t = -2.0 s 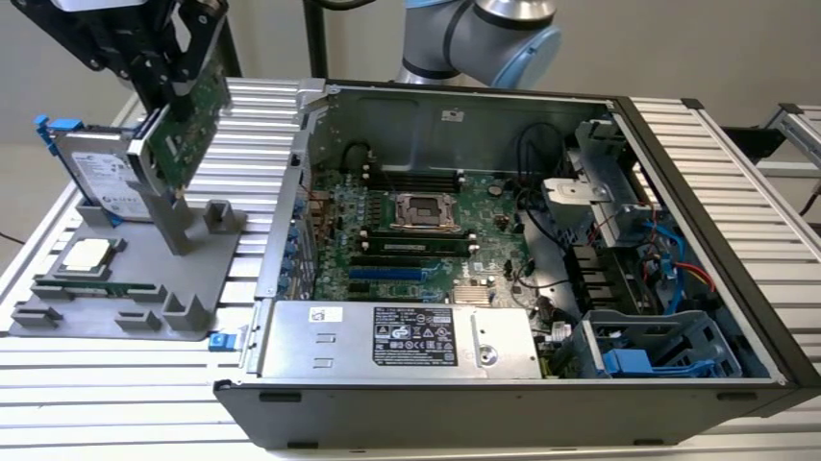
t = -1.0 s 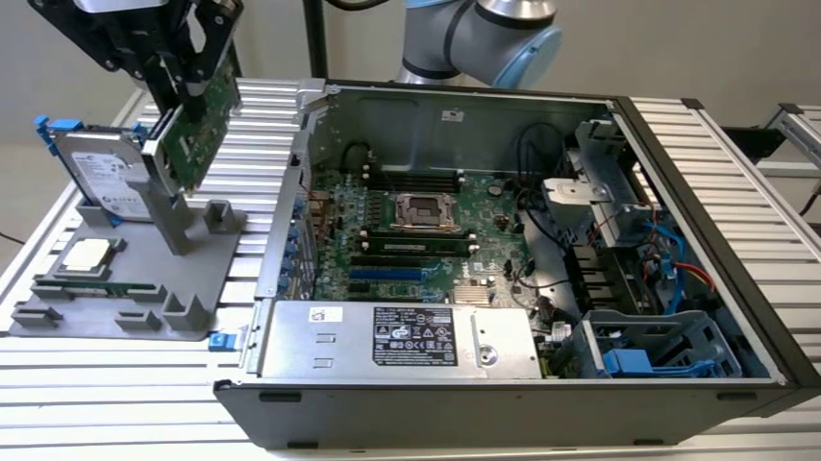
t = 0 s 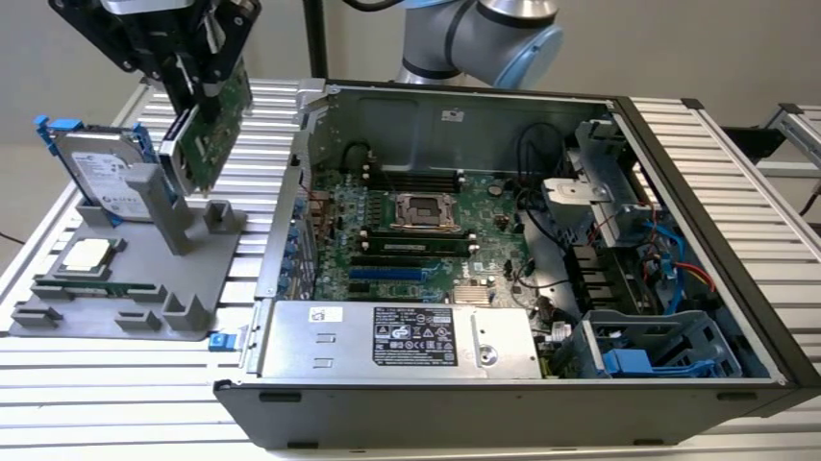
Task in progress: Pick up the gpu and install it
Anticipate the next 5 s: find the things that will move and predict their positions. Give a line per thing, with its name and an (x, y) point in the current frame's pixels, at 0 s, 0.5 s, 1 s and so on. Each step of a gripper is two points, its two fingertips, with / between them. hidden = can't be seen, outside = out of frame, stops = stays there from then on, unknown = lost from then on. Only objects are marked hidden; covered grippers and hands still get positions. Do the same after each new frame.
green graphics card: (205, 131) (212, 131) (220, 131) (227, 132) (233, 132) (240, 132) (246, 132) (253, 132) (259, 132) (267, 133) (273, 133)
gripper: (202, 116)/(202, 116) (209, 117)/(209, 117) (217, 117)/(217, 117) (224, 117)/(224, 117) (231, 117)/(231, 117) (238, 117)/(238, 117) (245, 118)/(245, 118) (252, 118)/(252, 118) (259, 118)/(259, 118) (267, 118)/(267, 118) (274, 118)/(274, 118)

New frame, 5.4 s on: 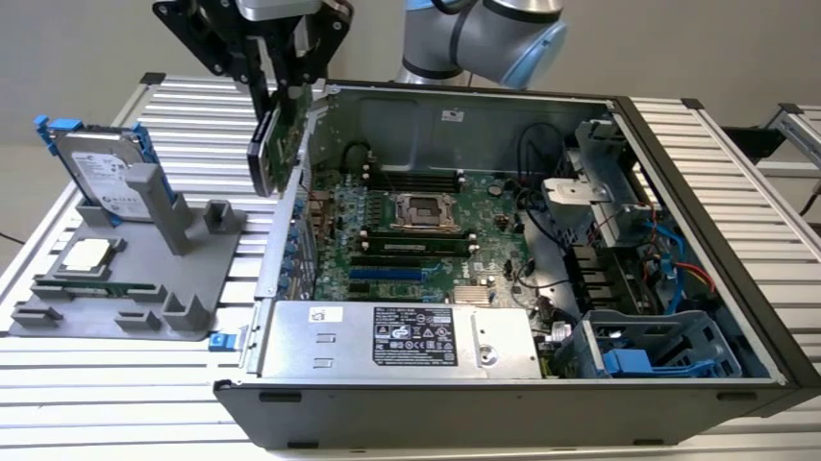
green graphics card: (278, 133) (285, 133) (291, 133) (298, 133) (304, 133) (309, 134) (315, 134) (321, 134) (327, 134) (334, 134) (341, 134)
gripper: (280, 118)/(280, 118) (286, 119)/(286, 119) (293, 119)/(293, 119) (300, 119)/(300, 119) (307, 119)/(307, 119) (314, 119)/(314, 119) (320, 120)/(320, 120) (325, 120)/(325, 120) (332, 120)/(332, 120) (339, 120)/(339, 120) (346, 120)/(346, 120)

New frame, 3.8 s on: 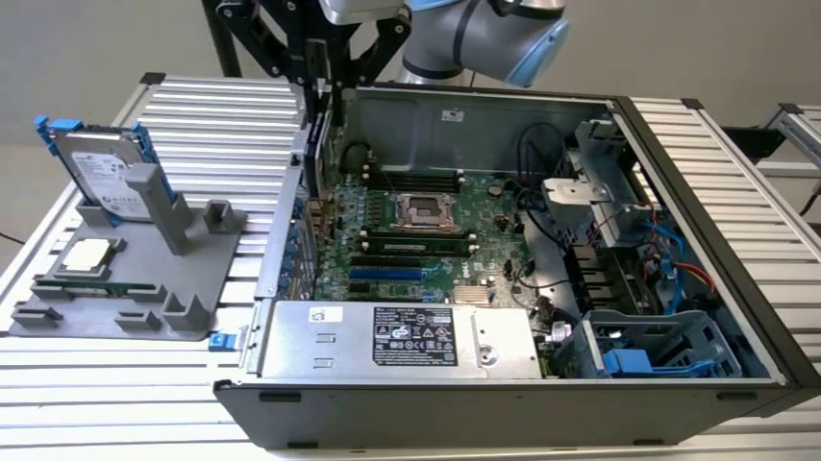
green graphics card: (325, 134) (331, 134) (338, 134) (345, 134) (352, 134) (358, 134) (364, 134) (370, 134) (376, 134) (382, 134) (388, 134)
gripper: (329, 120)/(329, 120) (336, 120)/(336, 120) (343, 120)/(343, 120) (350, 120)/(350, 120) (356, 121)/(356, 121) (362, 121)/(362, 121) (368, 121)/(368, 121) (374, 121)/(374, 121) (380, 121)/(380, 121) (386, 121)/(386, 121) (392, 121)/(392, 121)

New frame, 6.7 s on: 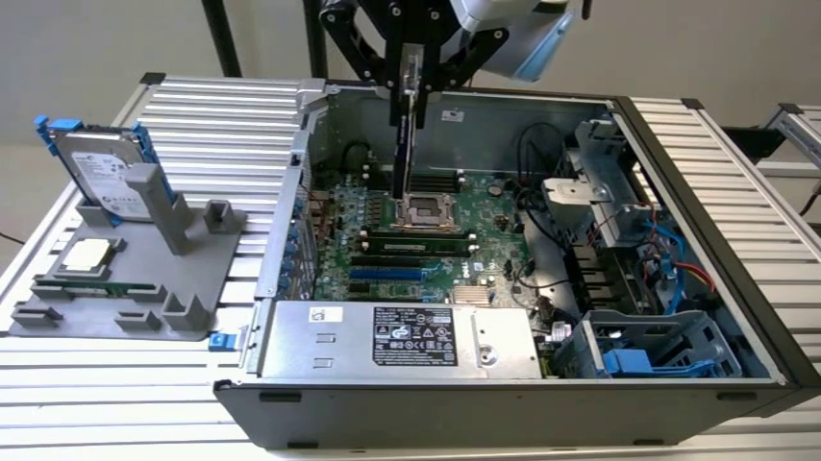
green graphics card: (405, 134) (408, 134) (412, 135) (416, 136) (420, 136) stops
gripper: (408, 122)/(408, 122) (410, 122)/(410, 122) (412, 122)/(412, 122) (416, 122)/(416, 122) (422, 122)/(422, 122) stops

